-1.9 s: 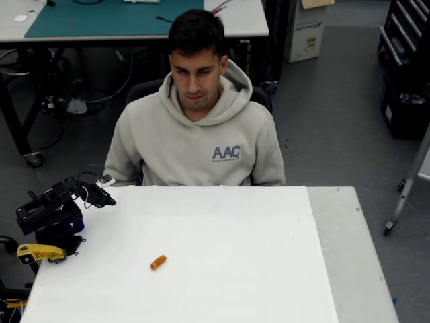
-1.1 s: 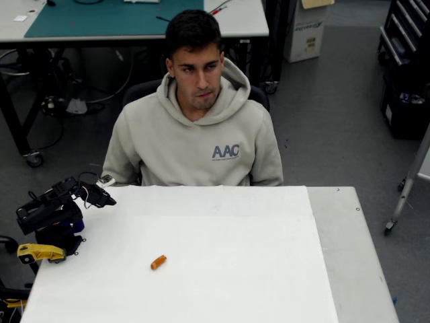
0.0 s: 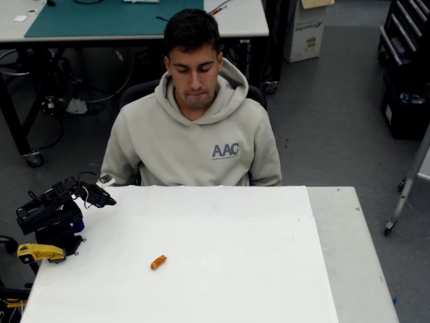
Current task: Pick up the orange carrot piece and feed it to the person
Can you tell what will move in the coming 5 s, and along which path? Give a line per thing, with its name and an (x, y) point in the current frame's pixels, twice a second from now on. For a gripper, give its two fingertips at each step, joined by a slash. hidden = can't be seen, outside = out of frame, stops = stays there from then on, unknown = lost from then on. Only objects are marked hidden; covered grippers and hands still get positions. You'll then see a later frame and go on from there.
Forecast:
gripper: (117, 203)/(117, 203) (117, 203)/(117, 203) (117, 203)/(117, 203) (117, 203)/(117, 203) (117, 203)/(117, 204) (123, 194)/(123, 195) (141, 196)/(142, 196) (146, 223)/(146, 224) (149, 239)/(149, 240) (150, 251)/(150, 251) (150, 255)/(151, 256)

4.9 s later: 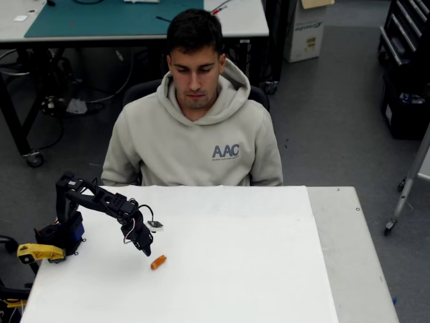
gripper: (150, 255)/(151, 256) (152, 254)/(152, 255) (152, 254)/(152, 255) (152, 254)/(152, 255) (152, 254)/(152, 255) (153, 253)/(158, 258) (150, 257)/(159, 269) (149, 259)/(159, 270) (153, 263)/(162, 275) (152, 264)/(160, 276) (153, 265)/(158, 272)

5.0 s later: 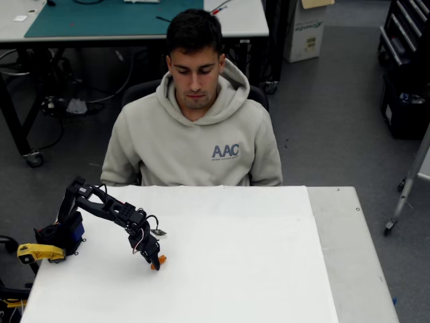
orange carrot piece: (159, 262) (158, 262) (158, 261) (162, 251) (173, 218) (189, 180) (199, 155) (195, 133) (191, 116) (189, 109) (188, 107)
gripper: (153, 265)/(158, 272) (153, 265)/(158, 272) (153, 265)/(155, 268) (154, 262)/(157, 265) (169, 225)/(172, 226) (190, 185)/(193, 184) (205, 162)/(206, 160) (201, 143)/(202, 141) (196, 115)/(196, 113) (193, 108)/(192, 106) (194, 109)/(193, 106)

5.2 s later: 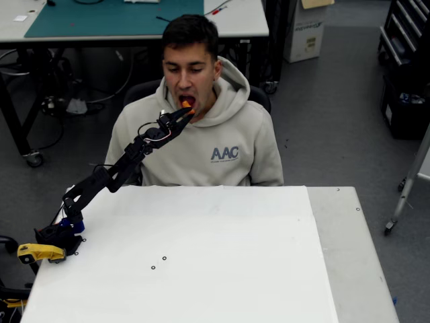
gripper: (195, 110)/(194, 107) (195, 110)/(194, 107) (195, 110)/(194, 107) (197, 112)/(194, 105) (201, 116)/(198, 109) (199, 115)/(199, 115) (201, 119)/(201, 119) (194, 123)/(194, 123) (180, 125)/(180, 125) (160, 154)/(160, 154) (132, 178)/(132, 178)

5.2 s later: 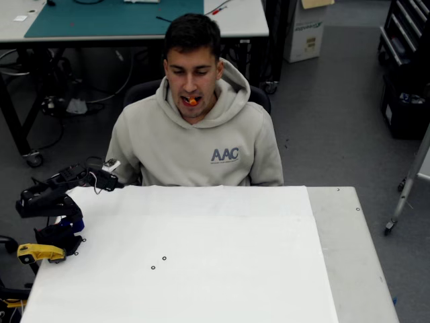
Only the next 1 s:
gripper: (125, 186)/(125, 186) (122, 195)/(122, 195) (115, 203)/(115, 203)

